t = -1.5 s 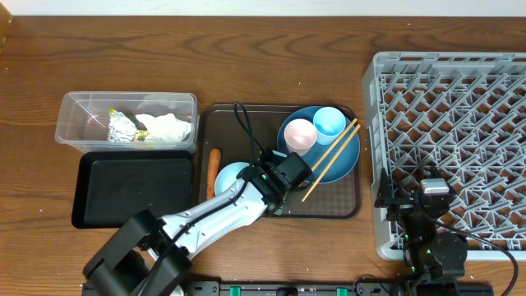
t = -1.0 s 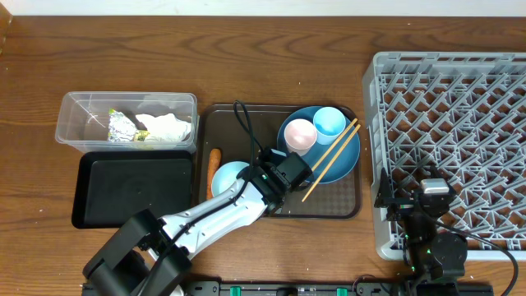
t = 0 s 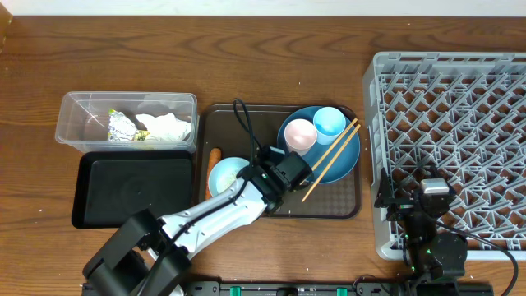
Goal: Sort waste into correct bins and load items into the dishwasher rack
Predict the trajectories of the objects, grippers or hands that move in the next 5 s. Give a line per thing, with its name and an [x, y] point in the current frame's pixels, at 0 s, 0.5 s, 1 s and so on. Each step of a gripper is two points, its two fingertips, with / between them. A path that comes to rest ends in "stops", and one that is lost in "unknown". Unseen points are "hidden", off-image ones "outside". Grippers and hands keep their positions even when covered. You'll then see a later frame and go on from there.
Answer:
light blue bowl: [233, 183] [219, 167] [206, 152] [192, 143] [174, 146] [152, 152] [135, 153] [131, 152] [128, 153] [121, 153] [119, 153]
white rice: [234, 184] hidden hidden hidden hidden [150, 158] [135, 160] [129, 163] [126, 182] [125, 191] [126, 194]
robot's left gripper: [256, 186]/[257, 186] [239, 163]/[240, 163] [225, 147]/[226, 147] [214, 138]/[215, 138] [190, 135]/[191, 135] [169, 137]/[170, 137] [146, 138]/[146, 137] [136, 137]/[137, 137] [125, 144]/[125, 143] [117, 146]/[117, 146] [114, 147]/[114, 147]

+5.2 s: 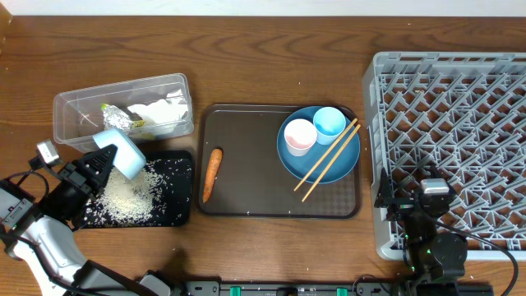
light blue bowl: [120, 153] [122, 155] [124, 157] [126, 159] [126, 159] [132, 157] [139, 154] [142, 154] [145, 155] [176, 142] [192, 137]
robot's left gripper: [114, 147]/[114, 147] [115, 149]/[114, 148] [116, 150]/[116, 150] [118, 152]/[118, 152] [118, 152]/[117, 152] [123, 148]/[123, 148] [132, 143]/[131, 143] [133, 142]/[133, 142] [139, 144]/[139, 143] [176, 132]/[176, 132] [202, 129]/[202, 129]

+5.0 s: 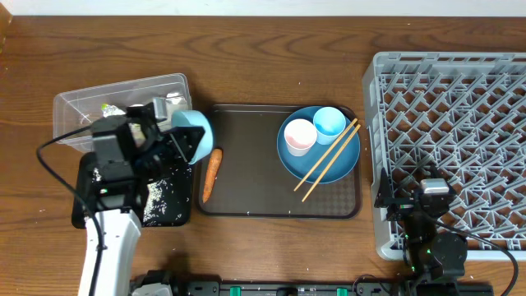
light blue bowl: [192, 137] [210, 147] [209, 169] [212, 172] [221, 176] [228, 180] [228, 180] [228, 179] [231, 180] [237, 182] [236, 182]
robot's left gripper: [202, 129]/[202, 129] [227, 140]/[228, 140] [228, 163]/[229, 163] [232, 167]/[233, 167] [233, 171]/[237, 171] [241, 170]/[245, 170] [229, 166]/[231, 166] [197, 164]/[200, 164] [202, 166]/[205, 165] [205, 167]/[210, 166] [205, 167]/[210, 166]

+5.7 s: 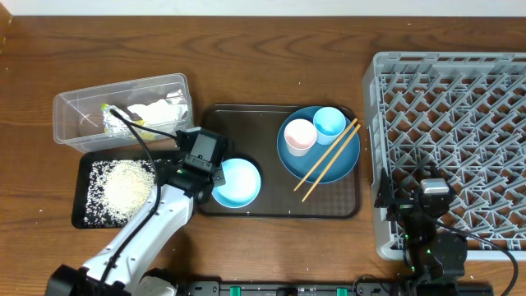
light blue bowl: [236, 183] [236, 183] [236, 183] [236, 183] [239, 184] [247, 187] [253, 190] stops
robot's left gripper: [197, 169]/[201, 168] [210, 171]/[215, 170] [215, 169]/[220, 169] [199, 165]/[200, 165] [205, 170]/[207, 170] [220, 172]/[222, 171] [225, 170]/[237, 170] [212, 165]/[229, 168] [208, 170]/[224, 174] [213, 174]/[221, 176] [212, 159]/[220, 160]

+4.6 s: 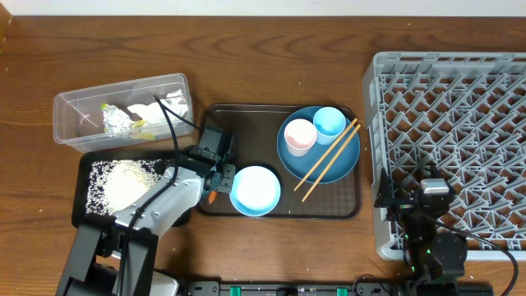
orange carrot: [211, 178] [201, 167] hidden hidden hidden [159, 183] [159, 183] [159, 183] [159, 183] [159, 183] hidden
robot's left gripper: [213, 174]/[221, 176] [206, 155]/[214, 156] [152, 175]/[160, 171] [133, 186]/[140, 180] [141, 188]/[148, 182] [145, 188]/[151, 183] [145, 188]/[155, 180] [145, 187]/[156, 177] [171, 166]/[193, 156] [210, 184]/[237, 177] [208, 207]/[235, 196]

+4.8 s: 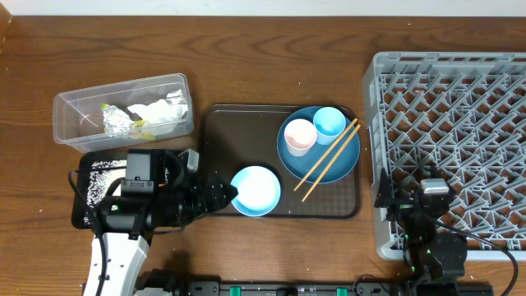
robot's left gripper: [210, 203]/[237, 193] [205, 202]/[233, 192] [198, 159]/[229, 153] [180, 157]/[215, 149] [194, 155]/[223, 152] [210, 169]/[222, 168] [209, 186]/[225, 184] [212, 190]/[227, 186] [226, 191]/[239, 189] [225, 192]/[236, 189] [228, 192]/[234, 190]
robot's right gripper: [384, 170]/[430, 167] [384, 170]/[430, 167] [384, 170]/[430, 167] [383, 169]/[428, 167] [390, 173]/[436, 170] [391, 176]/[439, 168] [384, 186]/[430, 176] [387, 185]/[433, 176] [372, 179]/[411, 175] stops

